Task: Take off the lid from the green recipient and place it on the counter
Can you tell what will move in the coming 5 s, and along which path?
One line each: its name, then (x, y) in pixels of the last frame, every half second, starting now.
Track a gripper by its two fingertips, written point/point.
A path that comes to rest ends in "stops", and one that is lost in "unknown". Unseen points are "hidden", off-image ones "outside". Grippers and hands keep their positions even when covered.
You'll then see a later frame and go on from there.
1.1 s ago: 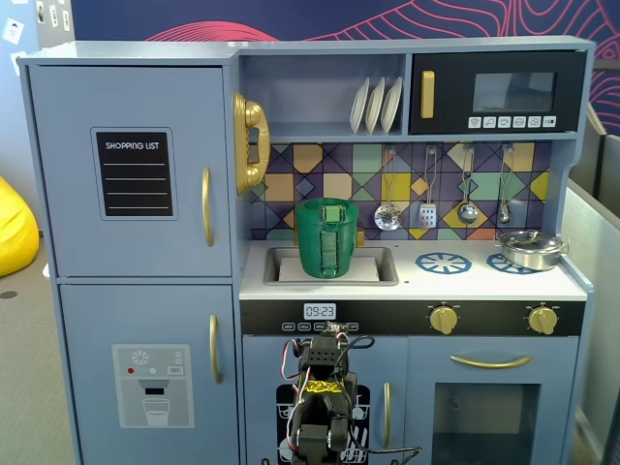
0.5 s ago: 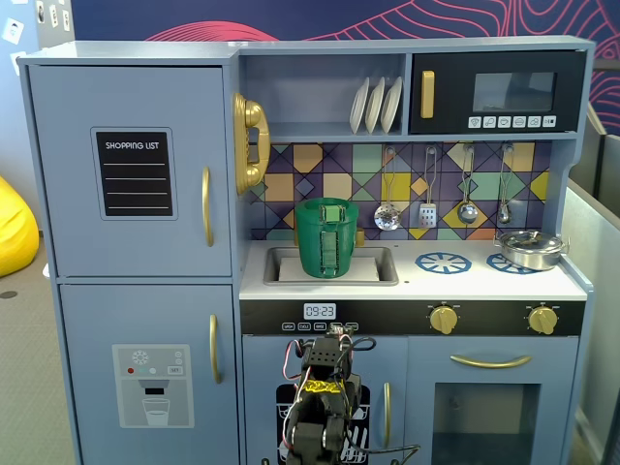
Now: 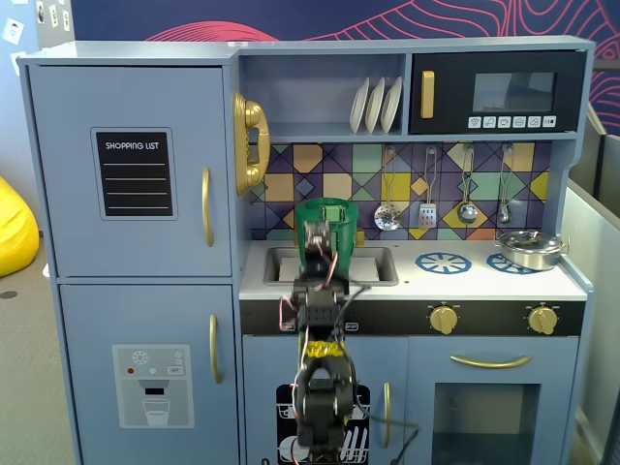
green round lid: (326, 210) (326, 210) (326, 210) (327, 210) (327, 210) (328, 210) (342, 206) (376, 195) (433, 199) (435, 229) (437, 259)
black robot gripper: (313, 258)/(326, 258) (317, 230)/(346, 230) (321, 218)/(353, 217) (324, 213)/(350, 212) (324, 212)/(347, 212) (324, 212)/(344, 211) (337, 208)/(354, 209) (367, 201)/(384, 203) (418, 204)/(435, 208) (420, 232)/(437, 236) (422, 260)/(439, 264)

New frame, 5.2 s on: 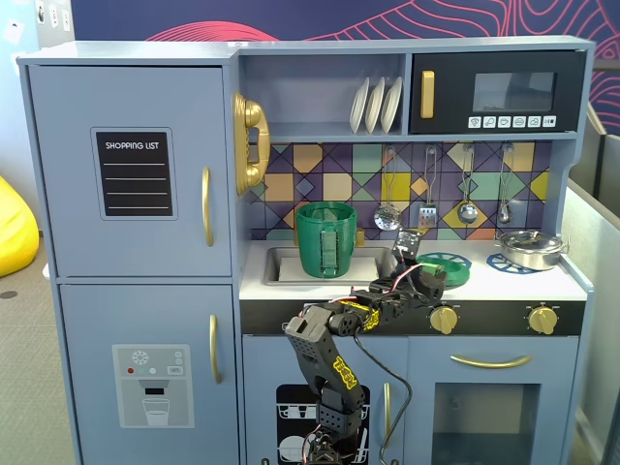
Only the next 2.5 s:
black robot gripper: (422, 271)/(440, 275) (398, 266)/(423, 271) (351, 283)/(366, 287) (326, 316)/(337, 317) (324, 330)/(334, 330) (322, 343)/(330, 343)

